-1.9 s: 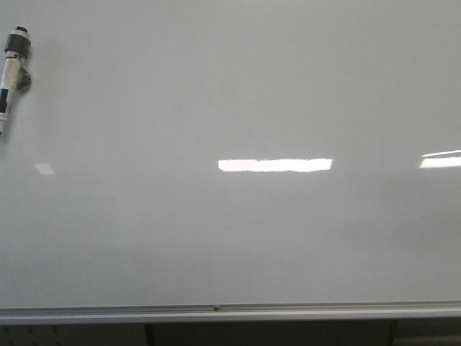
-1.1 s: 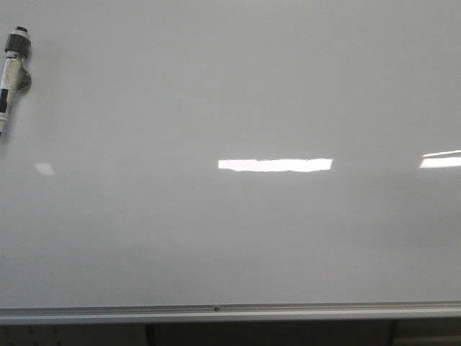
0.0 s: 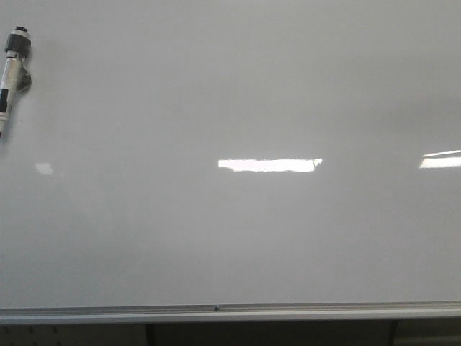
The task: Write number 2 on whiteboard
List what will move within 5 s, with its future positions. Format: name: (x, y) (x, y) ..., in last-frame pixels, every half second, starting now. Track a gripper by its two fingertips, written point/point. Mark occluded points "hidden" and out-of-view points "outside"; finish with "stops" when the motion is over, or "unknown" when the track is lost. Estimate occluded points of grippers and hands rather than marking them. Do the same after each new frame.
black-and-white whiteboard marker: (12, 79) (12, 79) (12, 79) (12, 79) (12, 79) (12, 79) (12, 79) (10, 77) (21, 57) (44, 22) (124, 52)
left gripper: outside outside outside outside outside (29, 105)/(16, 105) (35, 94)/(23, 112) (35, 84)/(20, 112) (32, 80)/(22, 96) (31, 78)/(35, 71) (88, 128)/(100, 111)
right gripper: outside outside outside outside outside outside outside outside outside (455, 40)/(444, 26) (364, 50)/(329, 18)

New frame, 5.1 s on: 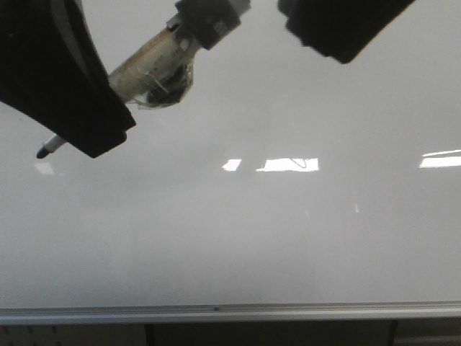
black-and-white whiteboard marker: (151, 67) (164, 55) (165, 60) (165, 64) (166, 66) (327, 6) (438, 2) (423, 15) (391, 15) (386, 21) (387, 58)
left gripper: (109, 146)/(122, 128) (129, 131)/(142, 114) (128, 138)/(140, 121) (124, 146)/(136, 112) (117, 160)/(127, 98) (13, 30)/(26, 6) outside outside outside outside outside
right gripper: (330, 53)/(287, 14) (221, 81)/(192, 54) (216, 53)/(189, 31) (215, 68)/(189, 40) (220, 65)/(193, 38) outside outside outside outside (398, 33)/(394, 11) (395, 77)/(386, 39)

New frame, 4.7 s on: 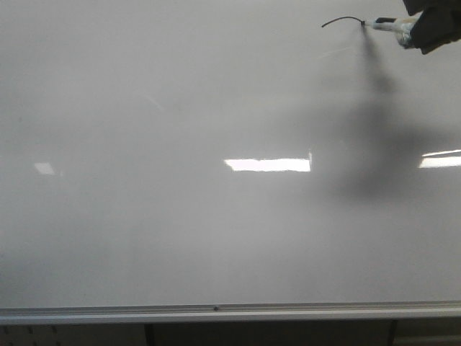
black-and-white whiteboard marker: (408, 30) (368, 83) (417, 79) (399, 26) (408, 45) (430, 92) (432, 94) (331, 60) hidden hidden hidden
left gripper: outside outside outside outside outside (364, 151)/(398, 86) (390, 150)/(409, 110) (279, 88)/(296, 68) outside outside outside
right gripper: (418, 45)/(412, 12) (375, 105)/(364, 63) (427, 105)/(414, 61) (440, 54)/(422, 26) outside outside outside outside outside outside outside

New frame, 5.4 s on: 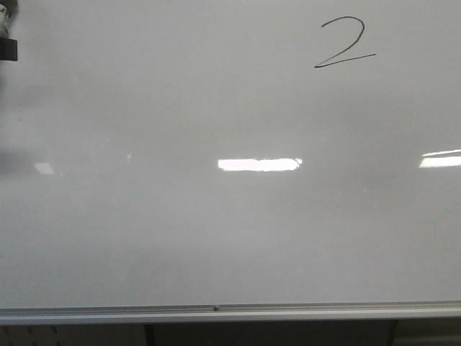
black-and-white whiteboard marker: (3, 20) (2, 44) (2, 69) (1, 84) stops

